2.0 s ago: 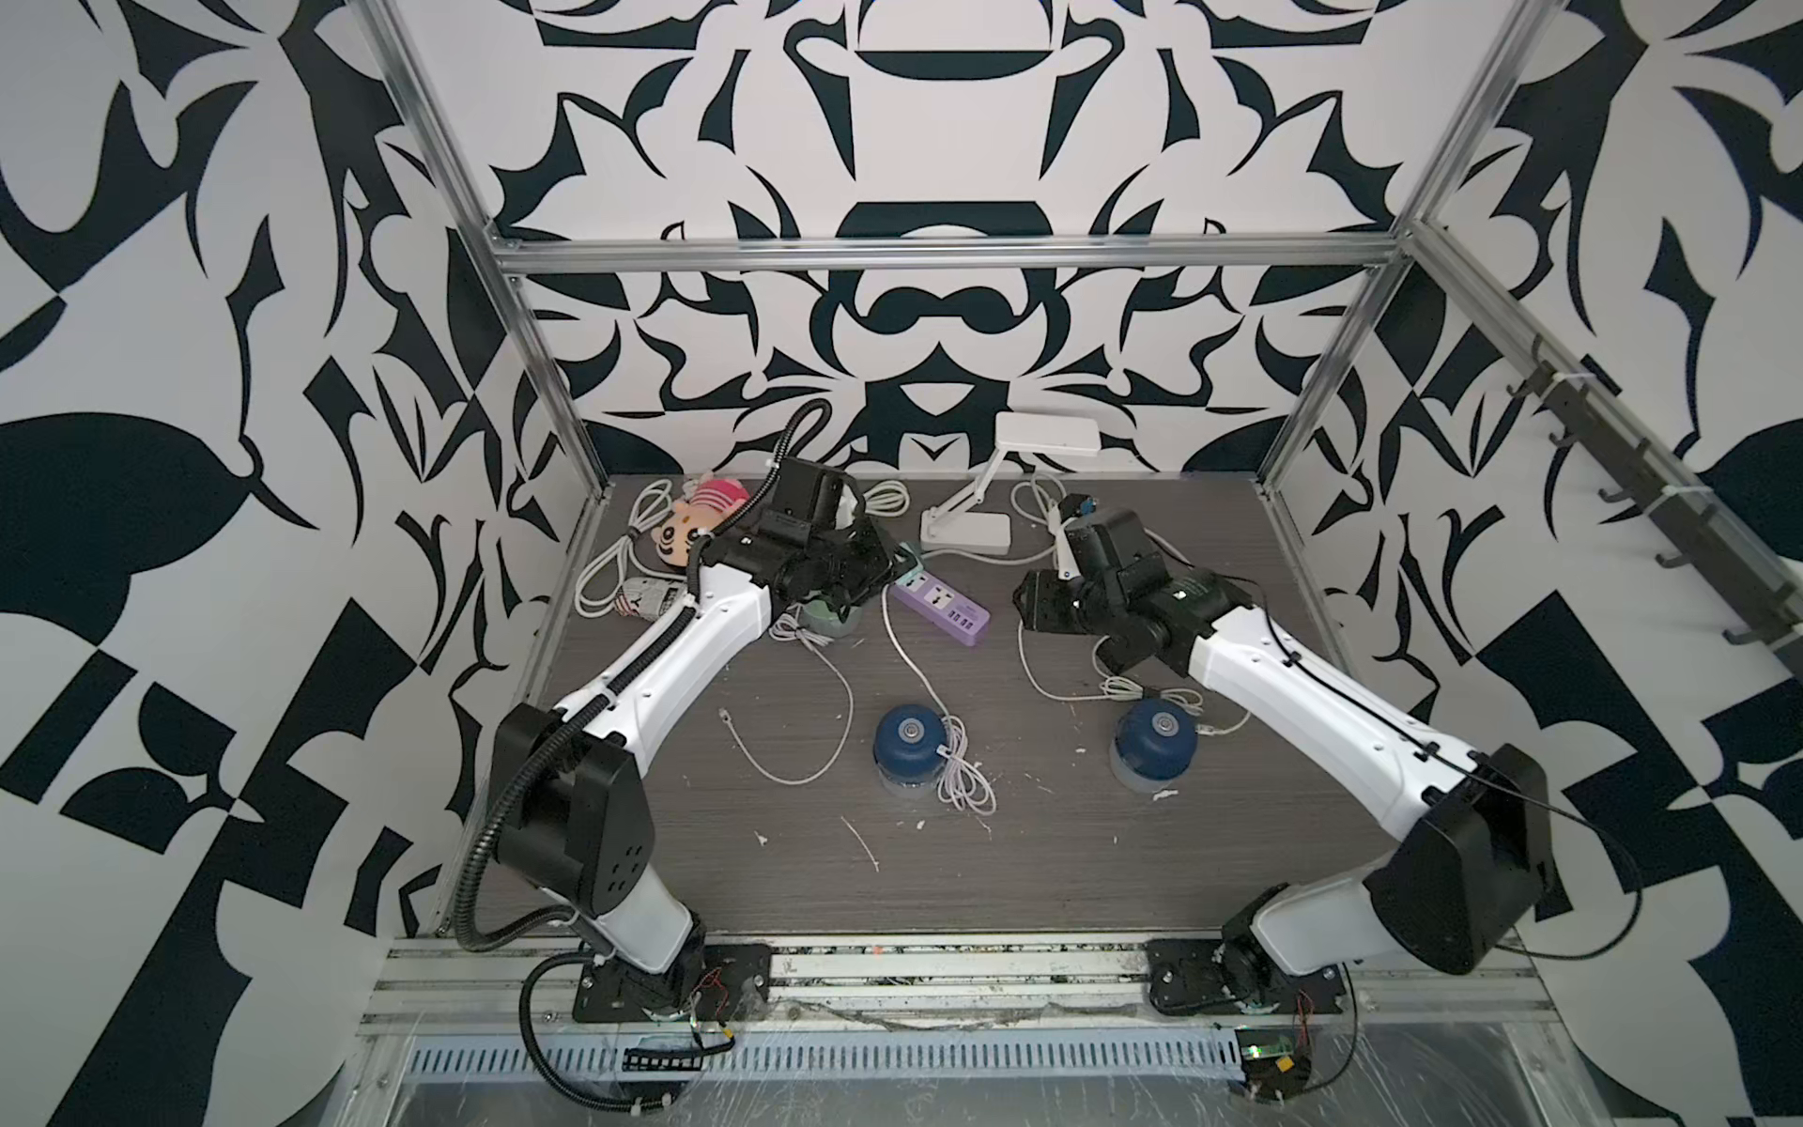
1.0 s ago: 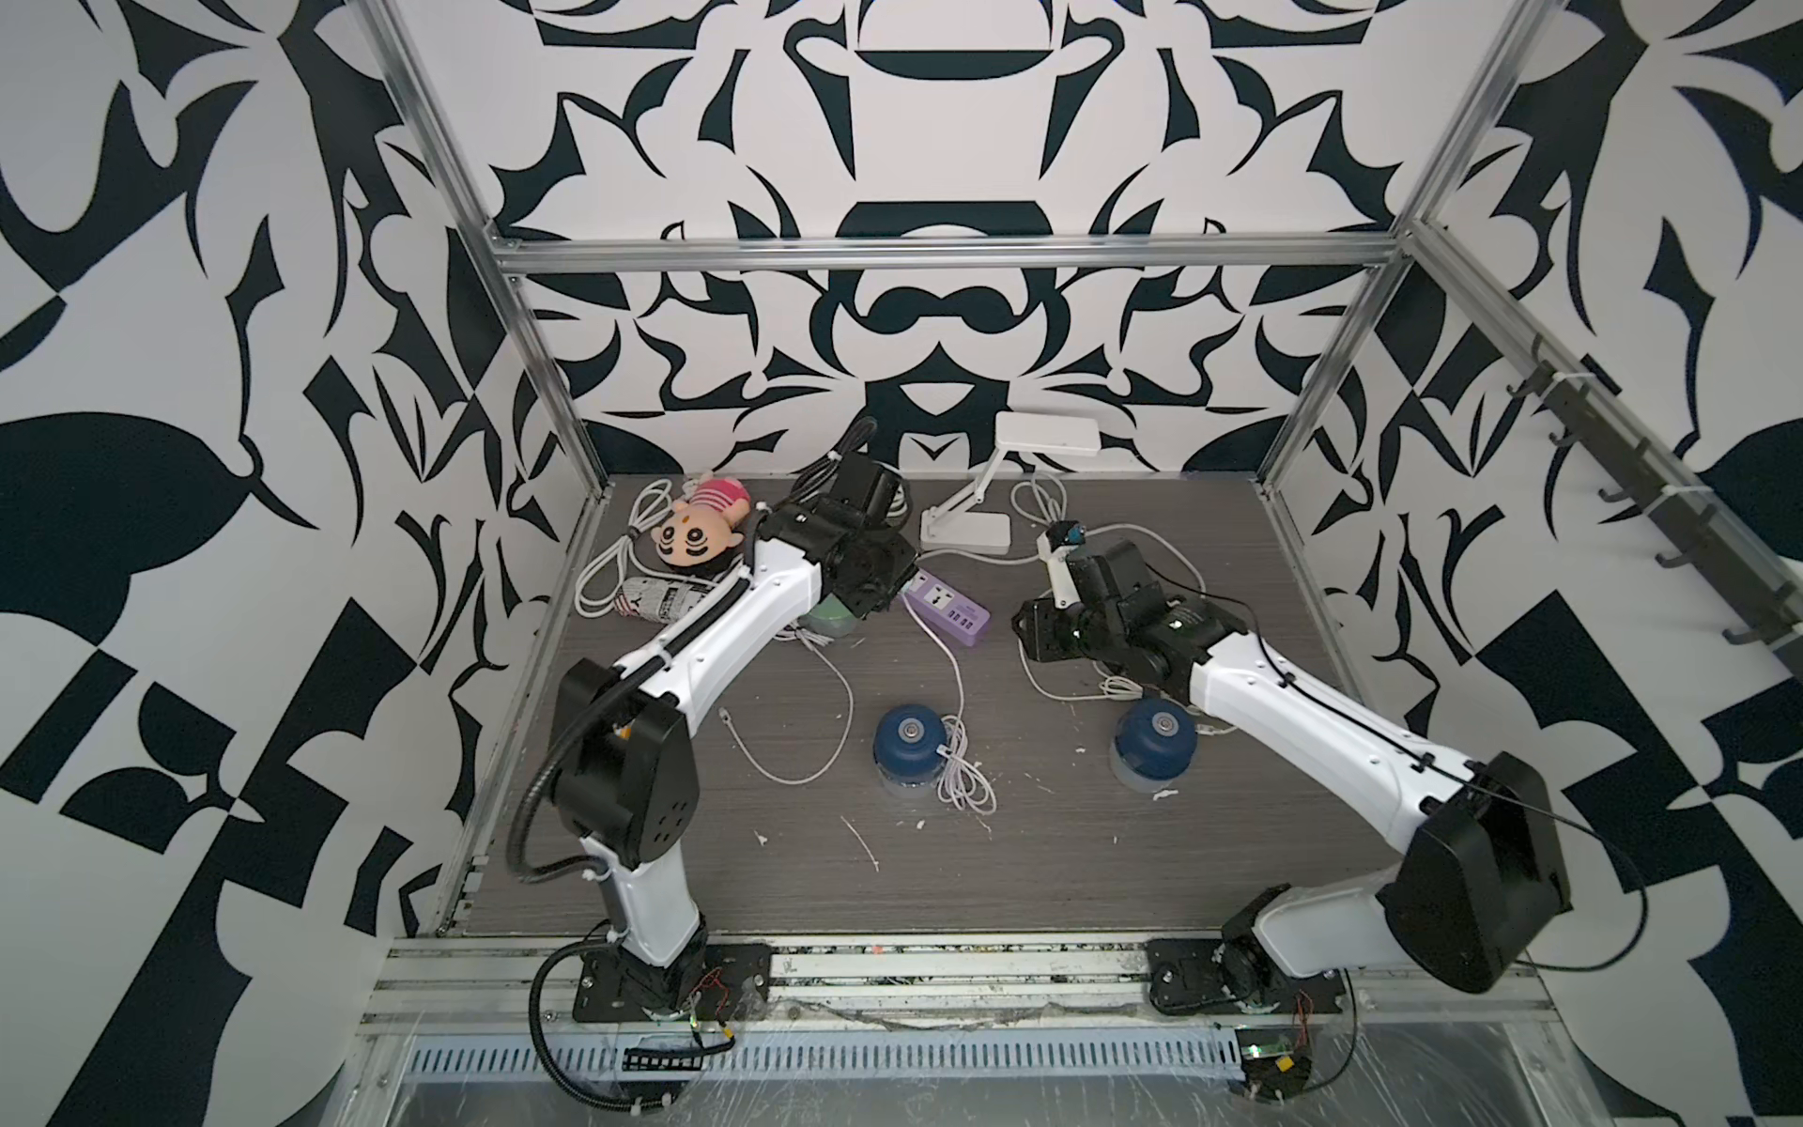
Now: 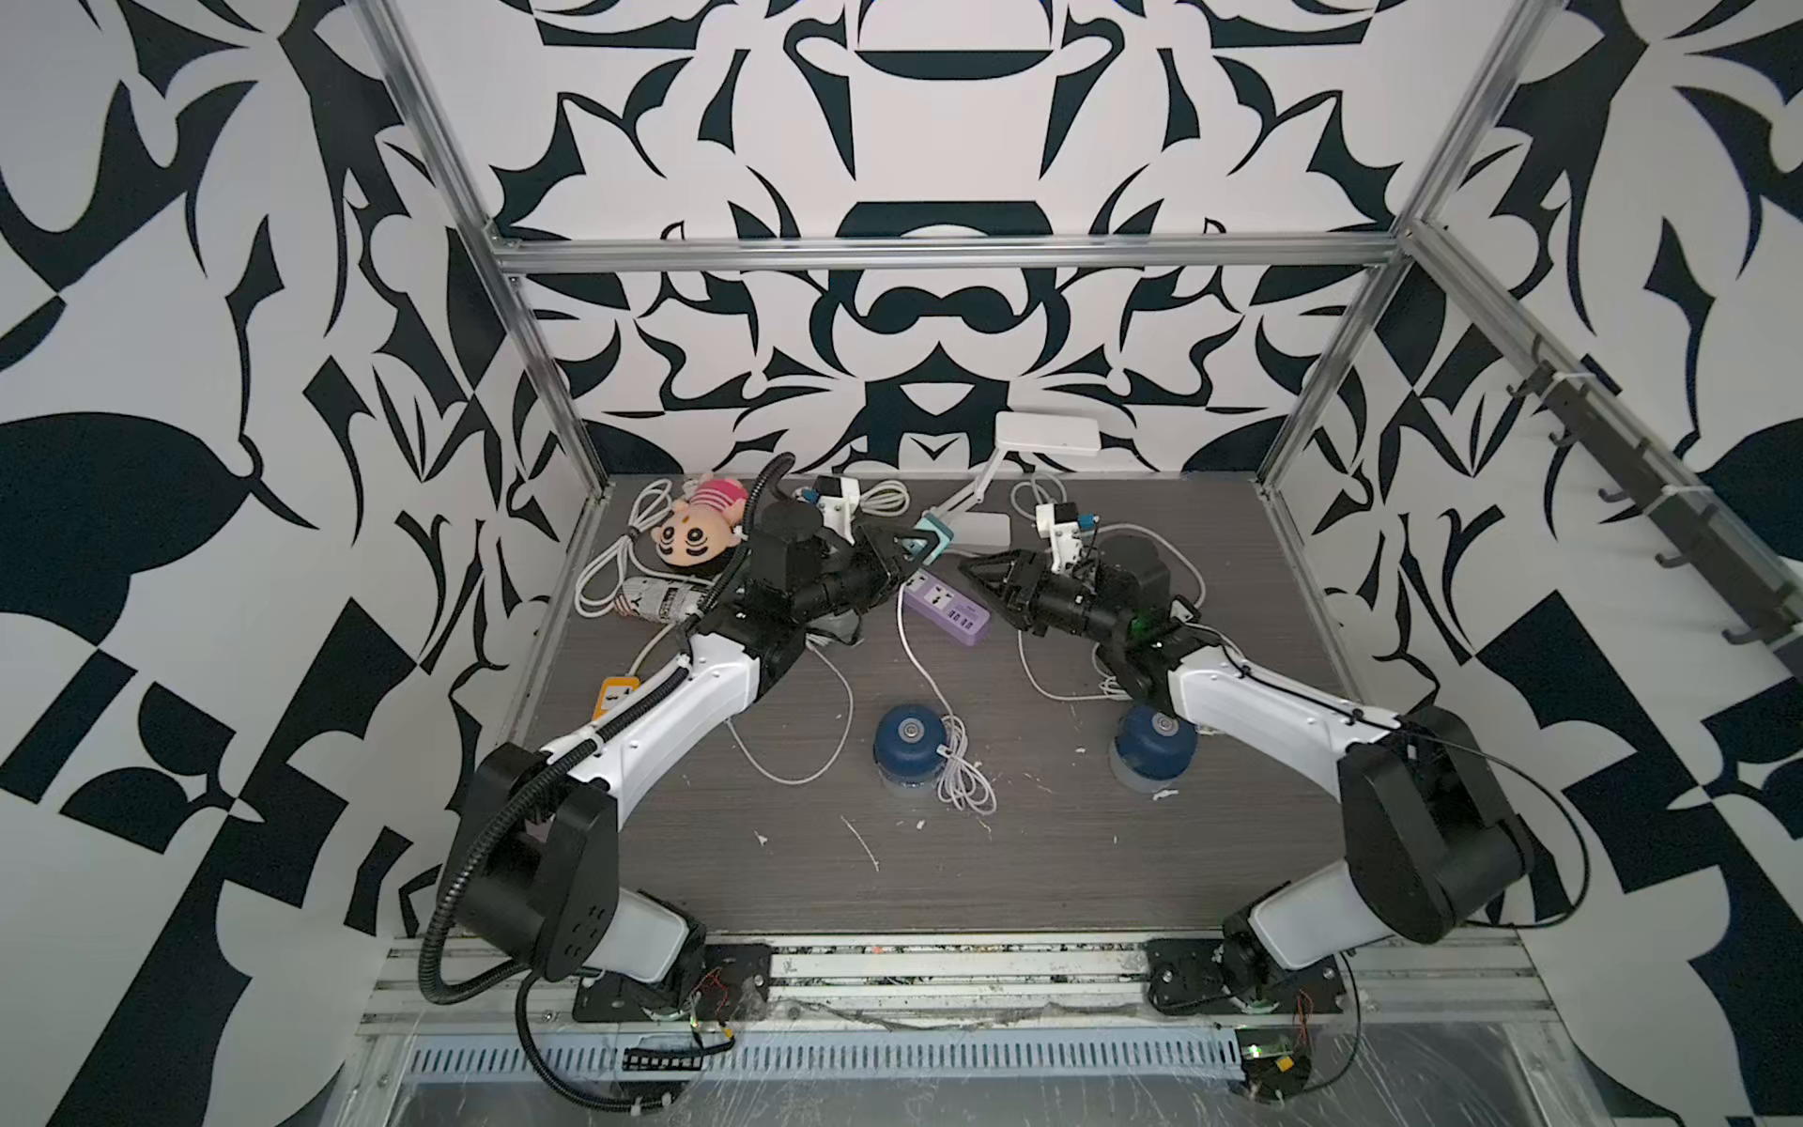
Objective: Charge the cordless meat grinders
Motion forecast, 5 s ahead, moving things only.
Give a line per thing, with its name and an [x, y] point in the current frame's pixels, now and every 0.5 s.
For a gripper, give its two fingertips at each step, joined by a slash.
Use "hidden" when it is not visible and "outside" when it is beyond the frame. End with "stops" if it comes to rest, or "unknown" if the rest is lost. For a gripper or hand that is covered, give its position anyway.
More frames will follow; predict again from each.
purple power strip: [941, 603] [941, 603] [941, 603] [936, 607] [908, 626] [881, 646] [870, 654] stops
teal charger plug: [933, 530] [921, 566] [910, 602] [891, 619] [880, 626] stops
robot's left gripper: [925, 548]/[934, 537] [926, 613]/[938, 602] [910, 611]/[924, 603] [886, 616]/[901, 607] [872, 632]/[887, 623] [860, 623]/[877, 617] [852, 632]/[870, 629] [862, 634]/[880, 635] stops
robot's right gripper: [964, 567]/[973, 581] [976, 590]/[991, 604] [1002, 586]/[1026, 591] [954, 597]/[981, 600] [932, 617]/[956, 621] [877, 661]/[899, 665] [945, 624]/[971, 622] [989, 654]/[1017, 650] [988, 672]/[1014, 666] stops

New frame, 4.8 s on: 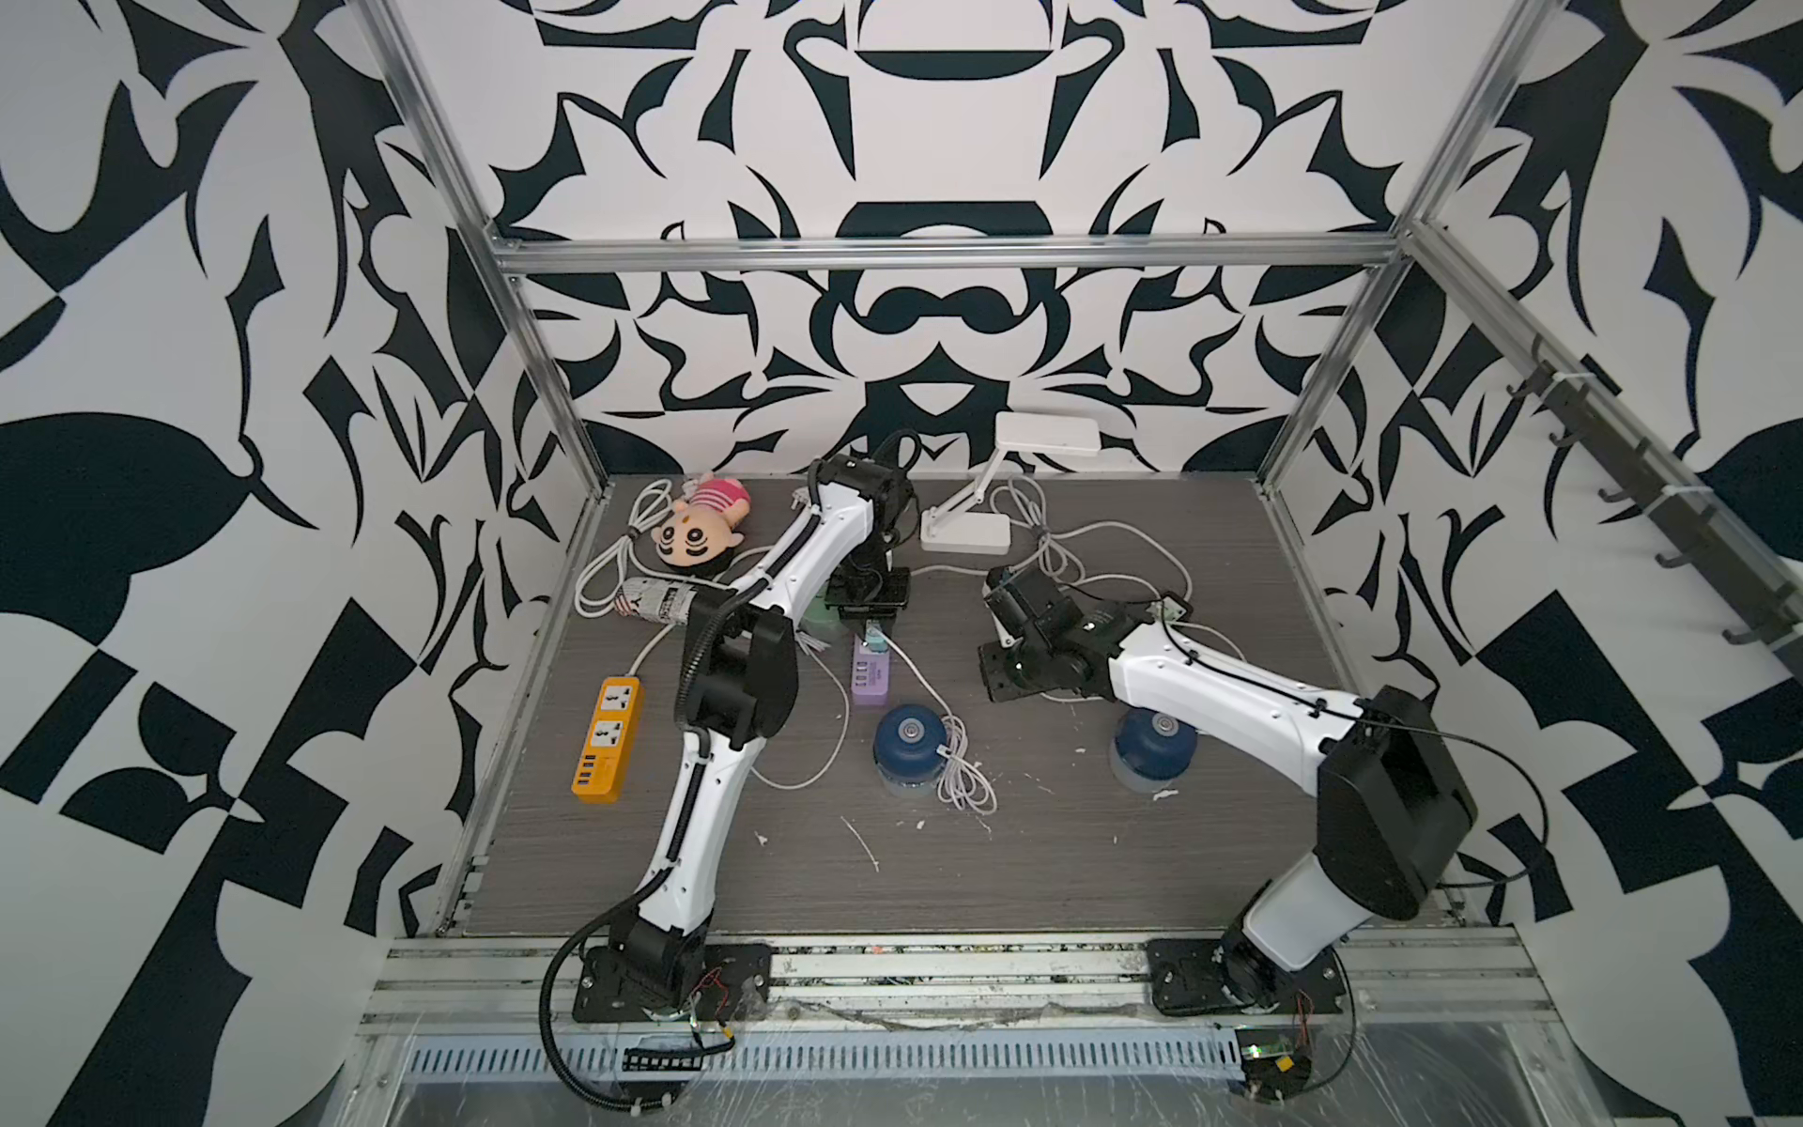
purple power strip: [870, 656] [870, 656] [870, 656] [870, 656] [882, 642] [894, 628] stops
teal charger plug: [873, 634] [873, 634] [875, 635] [876, 636] [885, 623] [894, 608] [896, 606] [896, 606] [896, 606] hidden hidden
robot's left gripper: [865, 638]/[882, 638] [864, 640]/[882, 640] [868, 641]/[886, 642] [869, 641]/[887, 642] [878, 629]/[895, 628] [888, 609]/[909, 607] [886, 594]/[927, 589] [867, 558]/[913, 550] [781, 488]/[858, 474] [666, 632]/[742, 604] [689, 689]/[758, 657]
robot's right gripper: [985, 675]/[1011, 669] [983, 673]/[1009, 667] [984, 676]/[1010, 670] [984, 677]/[1010, 671] [988, 677]/[1013, 671] [988, 677]/[1014, 671] [988, 673]/[1015, 667] [980, 672]/[1016, 664] [916, 592]/[965, 581] [863, 602]/[915, 581] [883, 606]/[921, 589]

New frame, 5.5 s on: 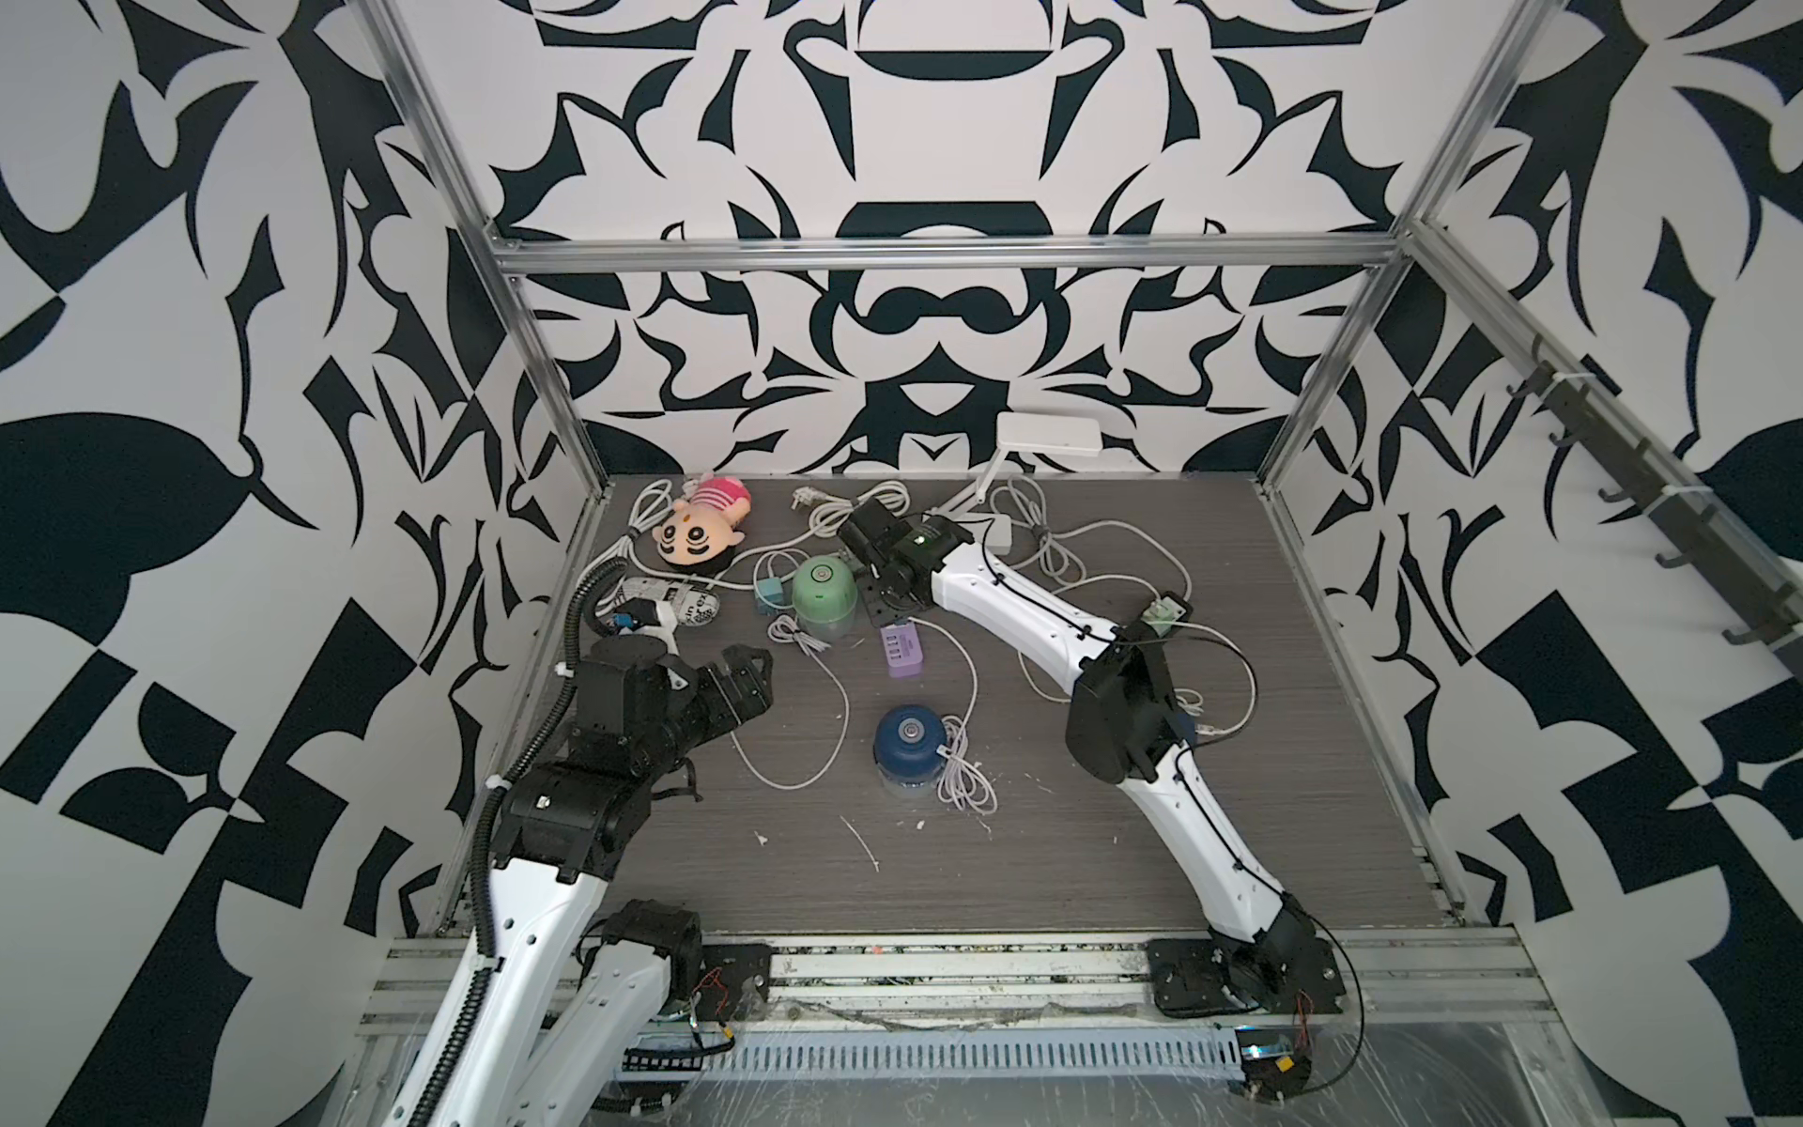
purple power strip: [896, 625] [898, 624] [899, 623] [899, 619] [911, 611] [950, 603] [976, 600] [994, 597] stops
blue meat grinder: [910, 747] [910, 747] [910, 747] [910, 747] [910, 747] [912, 744] [914, 739] [924, 730] [956, 709] [988, 689] [1011, 673]
bundled white charging cable: [964, 744] [964, 744] [965, 744] [966, 743] [967, 740] [971, 737] [975, 736] [984, 733] [1007, 725] [1031, 716] [1048, 710]
plush doll with pink stripes: [702, 521] [702, 521] [702, 521] [702, 521] [705, 518] [717, 510] [727, 505] stops
robot's left gripper: [698, 689]/[766, 657] [707, 687]/[773, 655] [727, 693]/[787, 662] [765, 734]/[803, 711] [810, 795]/[846, 776] [858, 811]/[905, 811] [865, 777]/[915, 788] [886, 752]/[934, 771] [935, 709]/[981, 729] [975, 686]/[1026, 710] [895, 659]/[967, 680]
robot's right gripper: [887, 604]/[912, 594] [892, 602]/[906, 597] [897, 604]/[911, 600] [895, 595]/[909, 592] [913, 591]/[927, 588] [978, 576]/[992, 573] [973, 605]/[1024, 596] [965, 561]/[1029, 555] [1039, 540]/[1116, 537] [1119, 551]/[1202, 556] [1107, 560]/[1183, 564]

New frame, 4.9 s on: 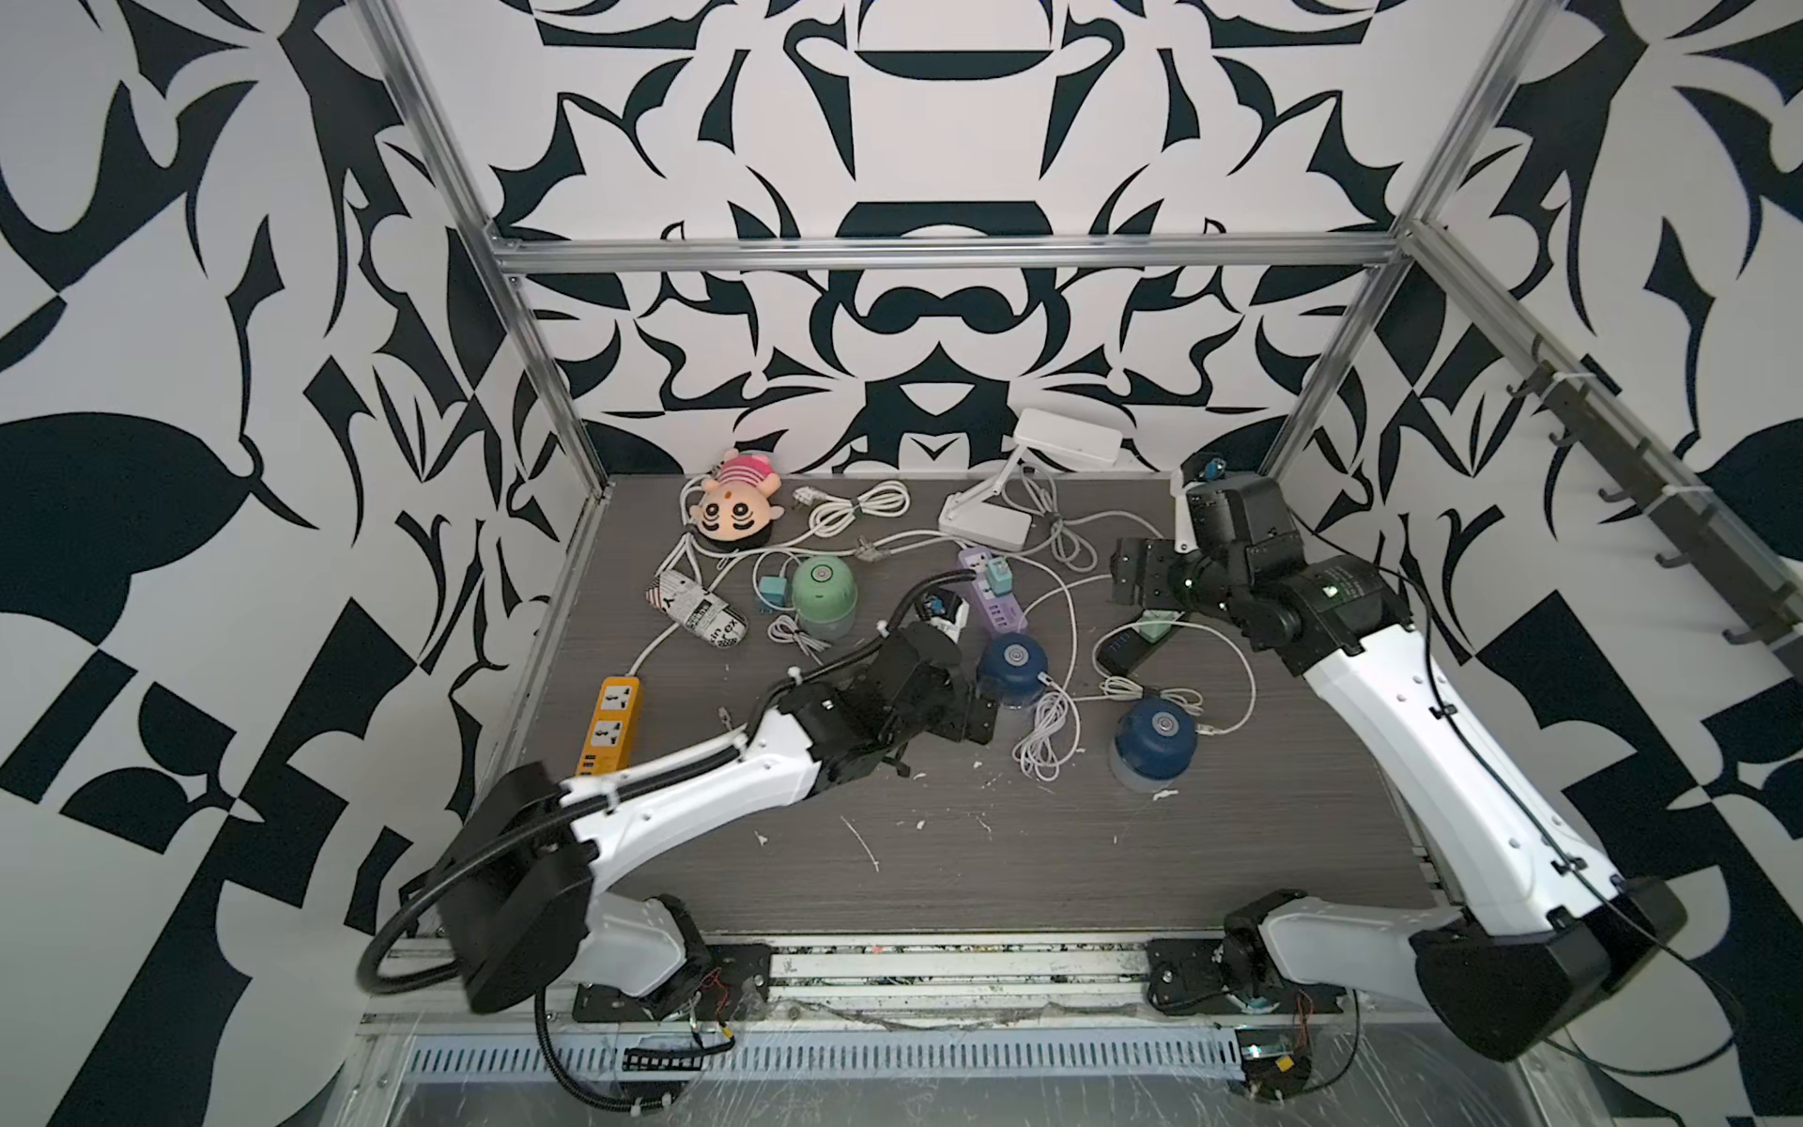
green meat grinder: [823, 594] [823, 594] [823, 594] [823, 594] [823, 594] [823, 594] [824, 598] [825, 603] [855, 649] [877, 693] [879, 704]
robot's left gripper: [926, 663]/[997, 685] [834, 637]/[909, 645] [688, 601]/[763, 576] [684, 659]/[729, 631] [693, 643]/[754, 607] [778, 555]/[843, 547] [793, 576]/[858, 579] [797, 580]/[854, 584] [830, 623]/[888, 632] [845, 672]/[911, 682] [800, 669]/[869, 668]
robot's right gripper: [1113, 561]/[1191, 565] [1087, 564]/[1157, 571] [985, 614]/[1048, 603] [905, 660]/[958, 642] [851, 646]/[912, 626] [930, 644]/[998, 625] [957, 669]/[1026, 651] [961, 673]/[1030, 655] [983, 665]/[1053, 651] stops

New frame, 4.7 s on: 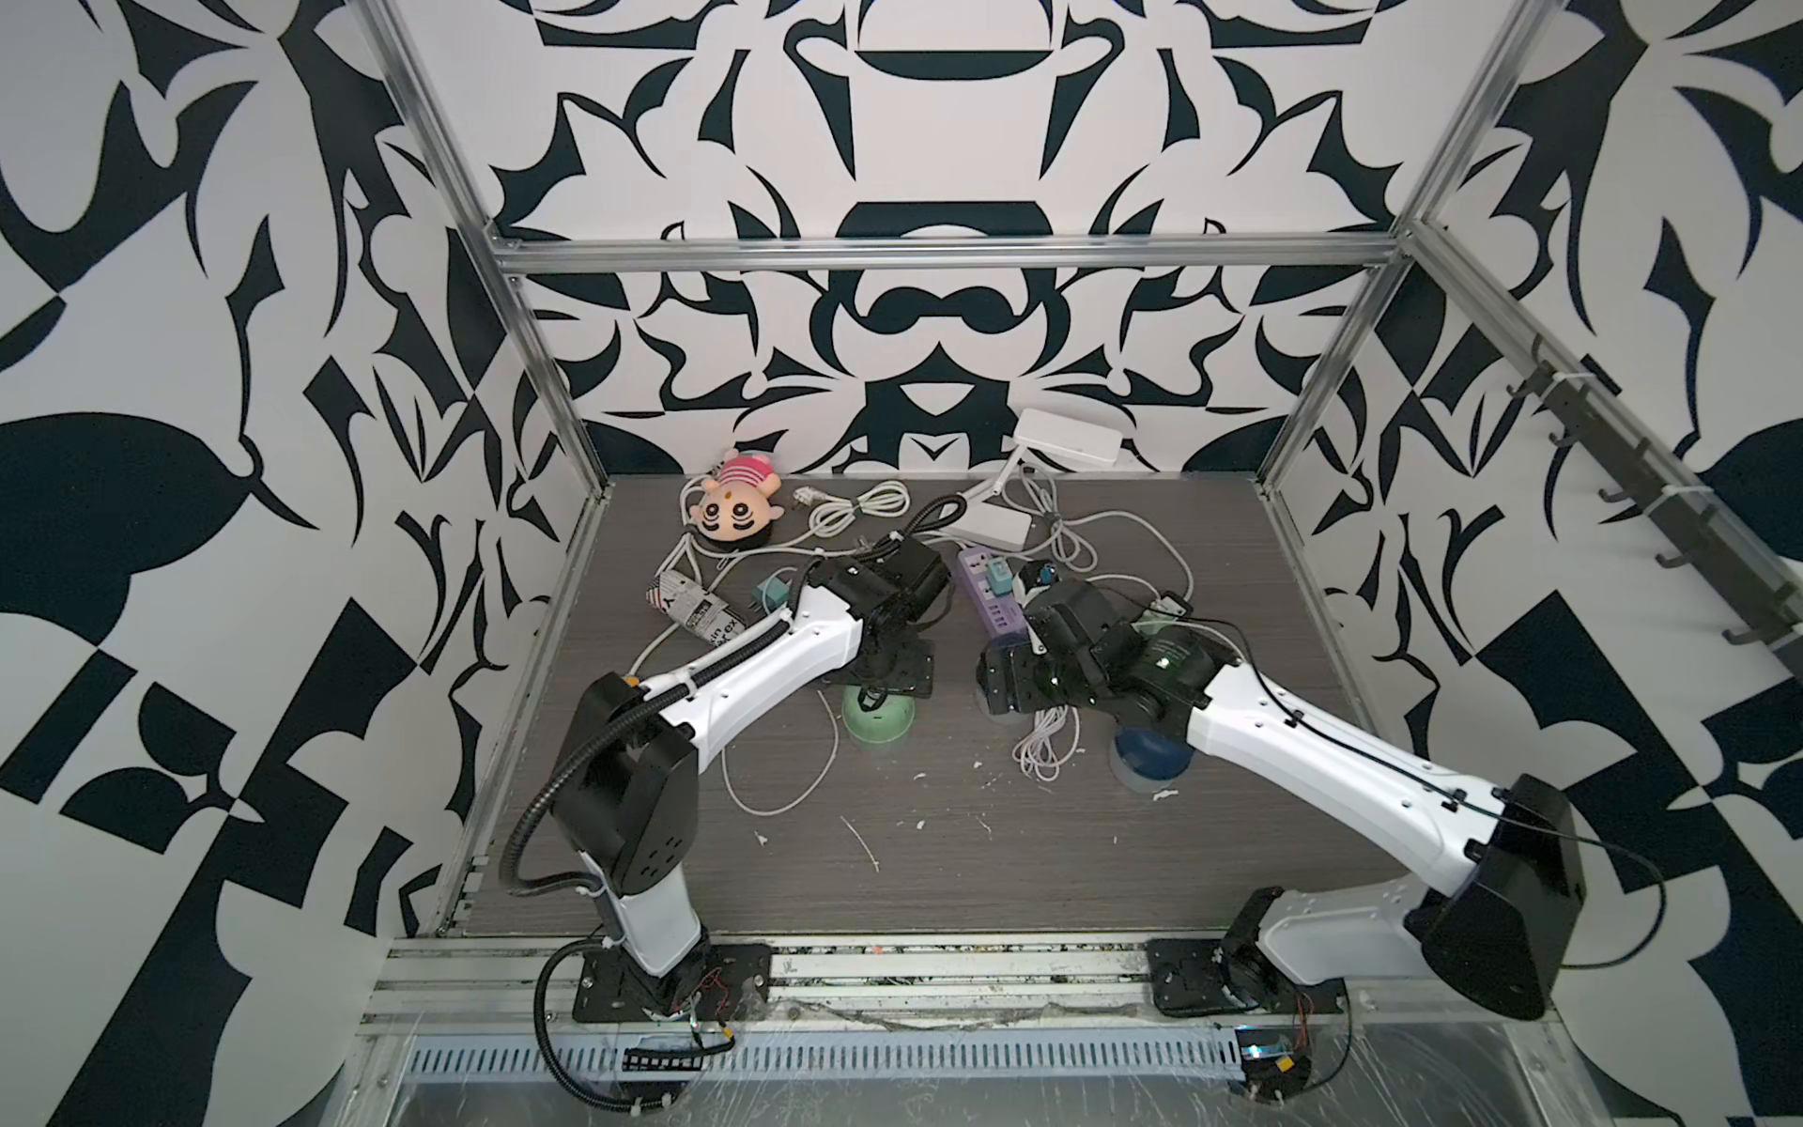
robot's left gripper: [833, 672]/[906, 679] [736, 708]/[782, 695] [718, 762]/[745, 748] [728, 757]/[737, 752] [740, 753]/[740, 753] [743, 696]/[744, 696] [721, 730]/[738, 723] [728, 716]/[735, 713] [730, 714]/[734, 712] [731, 642]/[735, 640] [735, 647]/[740, 645]
robot's right gripper: [981, 674]/[1050, 660] [995, 667]/[1044, 658] [995, 675]/[1024, 669] [992, 680]/[1014, 675] [993, 677]/[1014, 673] [946, 659]/[974, 654] [924, 664]/[952, 658] [923, 662]/[952, 658] [914, 659]/[943, 654] [816, 664]/[843, 657] [769, 647]/[791, 644]

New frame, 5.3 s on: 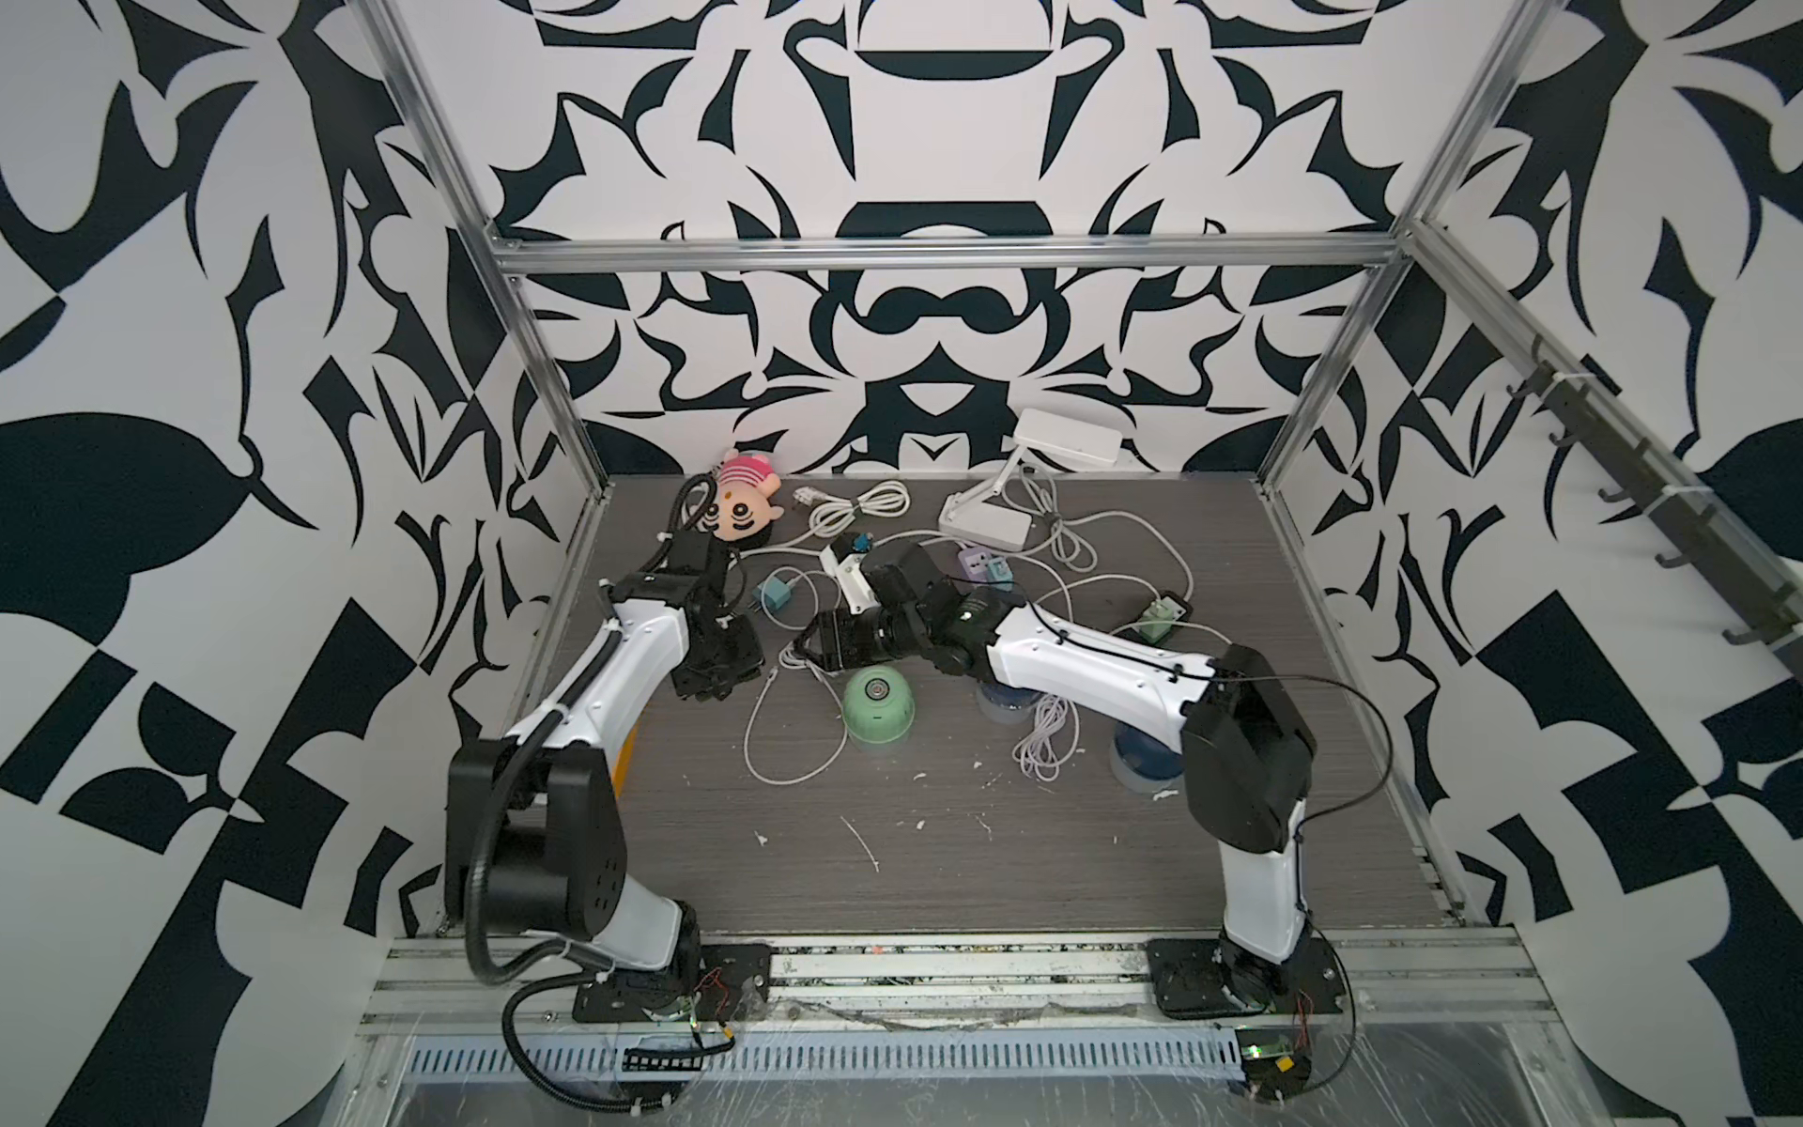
robot's left gripper: [728, 685]/[752, 675] [744, 693]/[783, 685] [755, 692]/[776, 688] [771, 690]/[771, 690] [771, 669]/[771, 669] [769, 660]/[769, 660] [758, 630]/[758, 630] [758, 631]/[758, 631] [728, 635]/[768, 619] [759, 590]/[782, 567] [777, 579]/[790, 564]
robot's right gripper: [800, 646]/[825, 642] [846, 652]/[876, 646] [854, 664]/[885, 657] [855, 663]/[885, 657] [843, 653]/[872, 647] [811, 665]/[840, 657] [773, 649]/[793, 639] [763, 660]/[778, 653] [762, 648]/[762, 648] [795, 615]/[795, 615] [775, 623]/[775, 623]

